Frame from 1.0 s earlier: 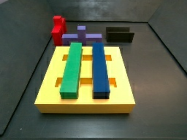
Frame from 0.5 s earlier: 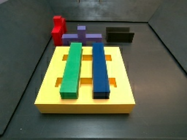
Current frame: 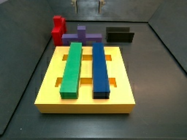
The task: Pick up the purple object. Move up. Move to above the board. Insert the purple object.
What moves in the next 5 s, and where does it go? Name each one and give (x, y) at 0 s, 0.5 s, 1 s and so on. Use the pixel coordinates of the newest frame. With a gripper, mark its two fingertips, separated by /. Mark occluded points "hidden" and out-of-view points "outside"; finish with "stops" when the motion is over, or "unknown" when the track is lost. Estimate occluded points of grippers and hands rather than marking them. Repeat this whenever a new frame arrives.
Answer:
purple three-legged block: (82, 39) (82, 39) (82, 39) (82, 39) (82, 39) (82, 39) (82, 39) (82, 39) (82, 39) (83, 26) (81, 5)
robot gripper: (77, 13)/(99, 13) (74, 27)/(98, 27) (73, 31)/(96, 30) (72, 31)/(94, 31) (73, 30)/(94, 31) (74, 31)/(90, 31) (76, 31)/(87, 32) (76, 32)/(86, 32) (77, 32)/(87, 32) (77, 24)/(87, 24) outside

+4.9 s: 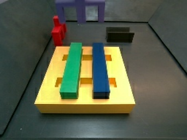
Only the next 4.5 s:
purple three-legged block: (81, 6) (82, 1) (89, 1) (89, 13) (88, 32) (85, 51) (83, 59) (83, 66) (83, 68) (84, 69)
robot gripper: outside outside outside outside outside (74, 39)/(94, 39) (73, 48)/(92, 47) (73, 56)/(91, 55) (74, 58)/(91, 57) (75, 58)/(93, 59)

